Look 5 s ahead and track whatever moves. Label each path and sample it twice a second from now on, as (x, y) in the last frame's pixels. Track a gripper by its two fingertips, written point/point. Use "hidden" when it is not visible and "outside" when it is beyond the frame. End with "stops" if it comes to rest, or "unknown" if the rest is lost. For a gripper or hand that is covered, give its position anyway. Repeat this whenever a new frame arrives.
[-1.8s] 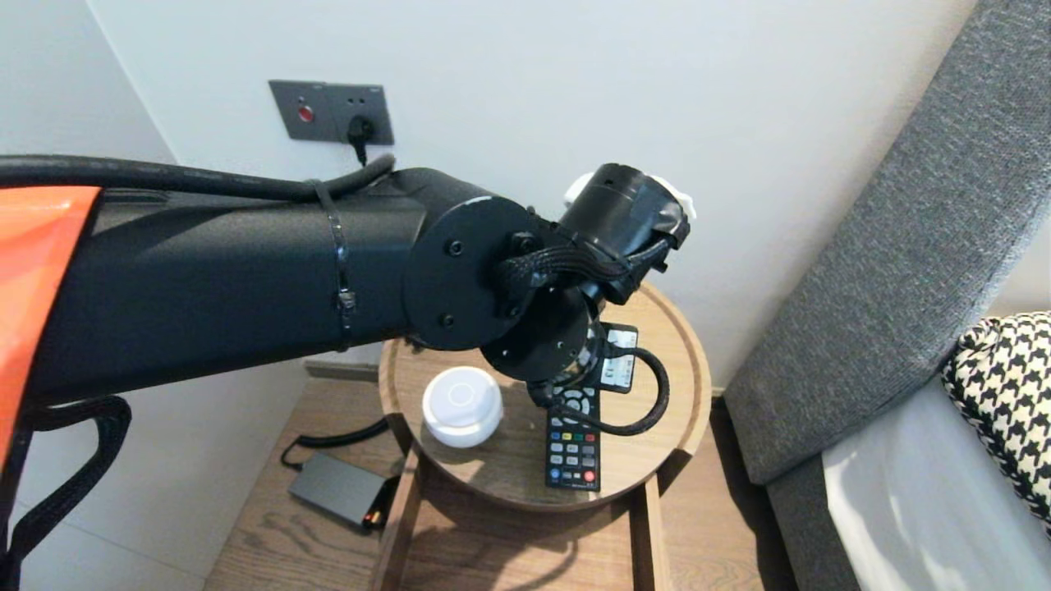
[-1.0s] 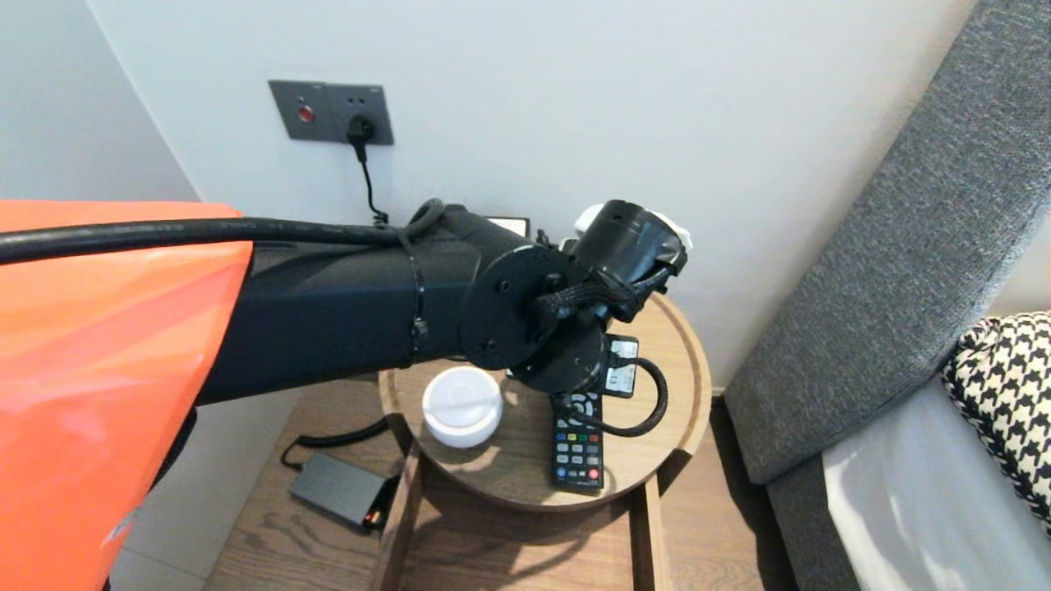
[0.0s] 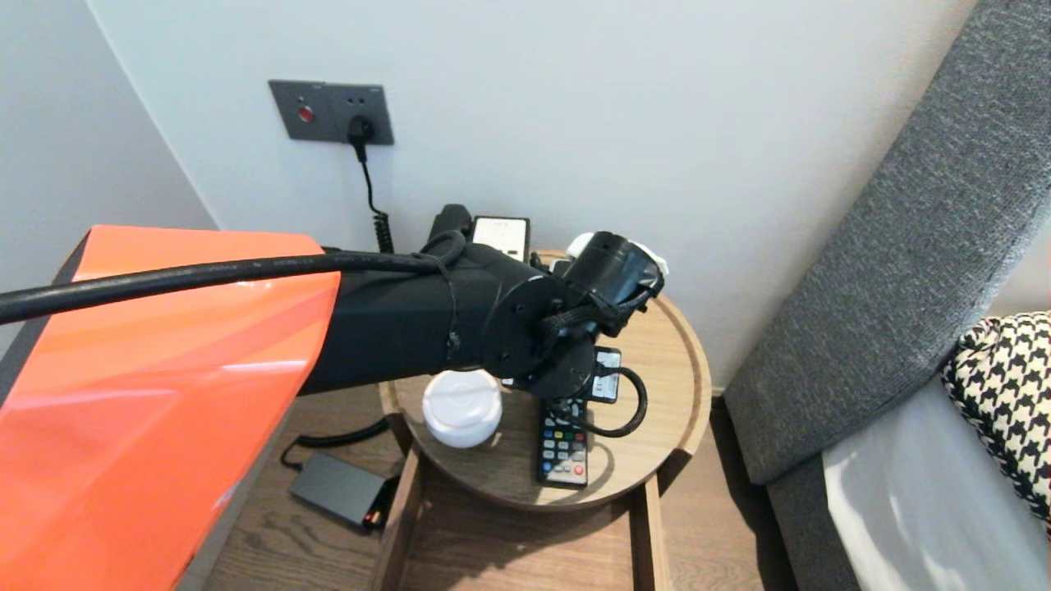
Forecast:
robot's left gripper: (546, 373)/(588, 380) (545, 375)/(586, 381) (546, 370)/(587, 376) (536, 366)/(592, 373) (525, 341)/(601, 353) (485, 286)/(560, 296) (376, 347)/(378, 348) (219, 553)/(221, 553) outside outside outside

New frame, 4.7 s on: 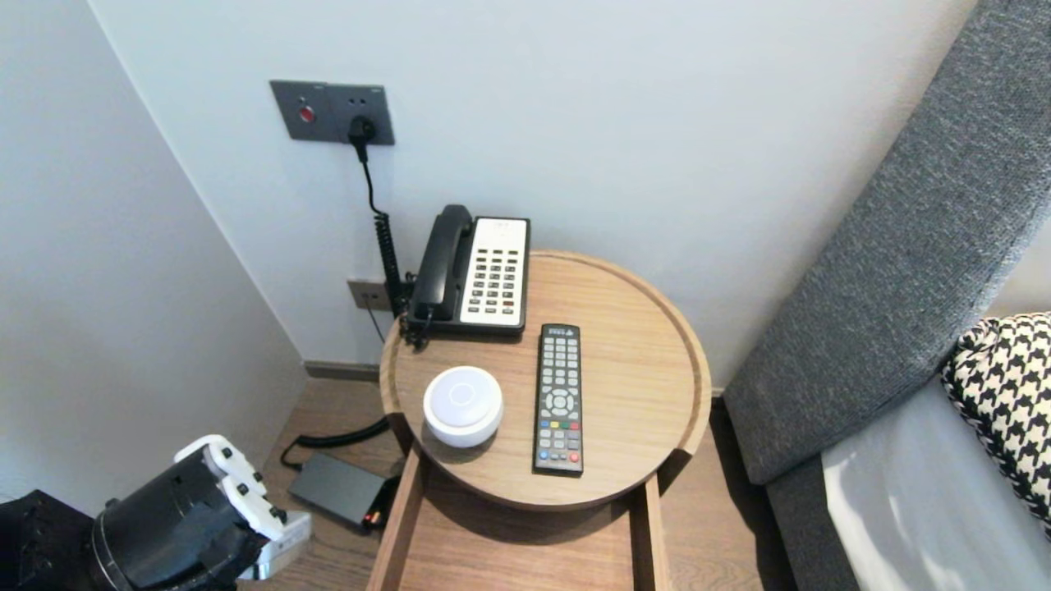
wooden nightstand drawer: (522, 561) (522, 561) (522, 561) (524, 552) (527, 532) (532, 496) (534, 482) (534, 477) (535, 472) stops
robot's left gripper: outside outside outside outside outside (431, 552)/(433, 552) (440, 536)/(441, 536) (444, 514)/(445, 514) (437, 526)/(439, 526) (350, 572)/(352, 572) (228, 531)/(230, 531)

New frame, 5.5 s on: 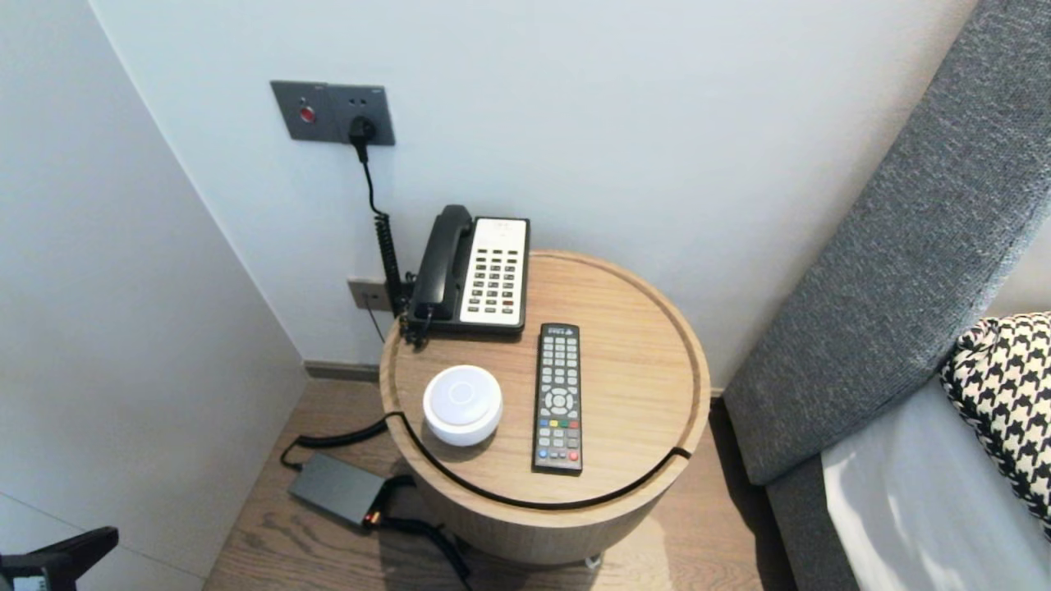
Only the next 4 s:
robot's left gripper: (106, 545)/(109, 544) outside outside outside outside outside stops

